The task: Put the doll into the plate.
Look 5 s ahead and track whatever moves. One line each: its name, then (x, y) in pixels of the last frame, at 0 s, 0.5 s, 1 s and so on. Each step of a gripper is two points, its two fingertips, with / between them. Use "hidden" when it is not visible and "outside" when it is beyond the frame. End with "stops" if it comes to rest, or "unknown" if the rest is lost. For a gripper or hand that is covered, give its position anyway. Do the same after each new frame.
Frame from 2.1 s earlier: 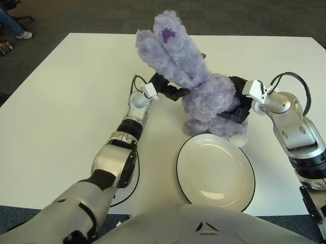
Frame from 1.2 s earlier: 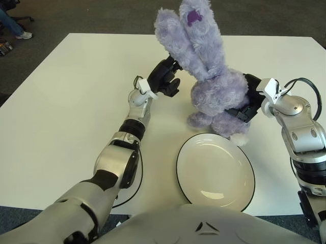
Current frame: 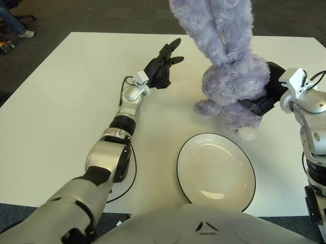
purple plush bunny doll: (229, 70) (239, 71) (244, 73) (247, 75) (246, 78) (246, 87) (247, 88) (244, 86) (247, 88) (250, 89) (254, 90)
left gripper: (167, 66)/(180, 39) (169, 68)/(180, 50) (170, 75)/(178, 62) (171, 76)/(178, 64) stops
right gripper: (238, 101)/(239, 70) (243, 101)/(245, 69) (247, 104)/(249, 71) (250, 106)/(252, 73) (250, 110)/(251, 76) (249, 119)/(248, 84) (250, 122)/(248, 86) (247, 121)/(246, 85) (249, 123)/(247, 86) (251, 123)/(249, 86) (255, 123)/(252, 86)

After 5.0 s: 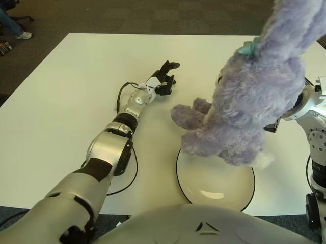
purple plush bunny doll: (254, 90) (252, 89) (226, 91) (224, 98) (225, 114) (224, 131) (224, 148) (222, 166) (220, 180) (218, 180) (220, 180)
right gripper: (255, 123)/(252, 86) (257, 121)/(249, 84) (250, 117)/(232, 71) (250, 124)/(225, 80) (258, 127)/(223, 84) (266, 128)/(222, 85) (275, 129)/(220, 87) (282, 120)/(235, 81) (286, 107)/(249, 71) (279, 87)/(256, 53) (280, 91)/(257, 60)

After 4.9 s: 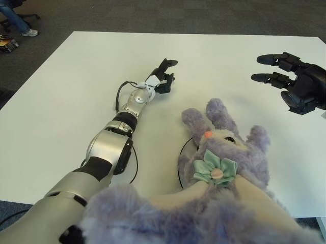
left gripper: (173, 74)/(178, 62) (172, 72)/(177, 61) (171, 70)/(176, 59) (169, 68)/(175, 62) (168, 68)/(172, 65) (167, 69)/(169, 67) (165, 69)/(166, 67) (159, 66)/(161, 63) (155, 69)/(156, 64) (155, 71)/(157, 65) (155, 73)/(157, 66)
right gripper: (282, 93)/(257, 59) (275, 86)/(256, 63) (269, 79)/(256, 67) (261, 79)/(253, 74) (255, 84)/(249, 81) (251, 89)/(246, 87) (249, 93)/(246, 91) (253, 94)/(251, 92) (255, 94)/(254, 92) (254, 97)/(254, 94) (254, 99)/(254, 96)

